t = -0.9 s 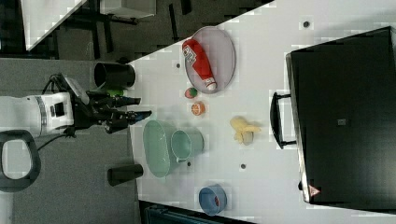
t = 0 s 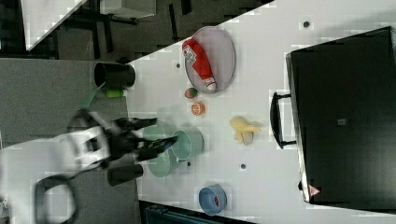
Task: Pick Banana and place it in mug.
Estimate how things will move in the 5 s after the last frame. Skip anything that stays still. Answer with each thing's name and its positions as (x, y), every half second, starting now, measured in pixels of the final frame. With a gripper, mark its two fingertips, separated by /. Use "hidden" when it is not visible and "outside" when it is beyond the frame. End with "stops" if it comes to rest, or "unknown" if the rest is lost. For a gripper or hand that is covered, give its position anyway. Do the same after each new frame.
yellow peeled toy banana: (244, 129) (244, 129) (244, 130) (244, 132) (244, 133) (210, 137) (185, 141) (170, 147) (154, 152) (165, 149) (176, 147)
black robot gripper: (157, 121)/(178, 139) (212, 132)/(223, 140) (237, 135)/(244, 138) (239, 131)/(245, 134) (241, 127)/(247, 129) (206, 128)/(214, 130) (183, 132)/(191, 135) (168, 139)/(175, 141) (154, 146)/(160, 147) (156, 141)/(162, 142) (157, 136)/(164, 137)

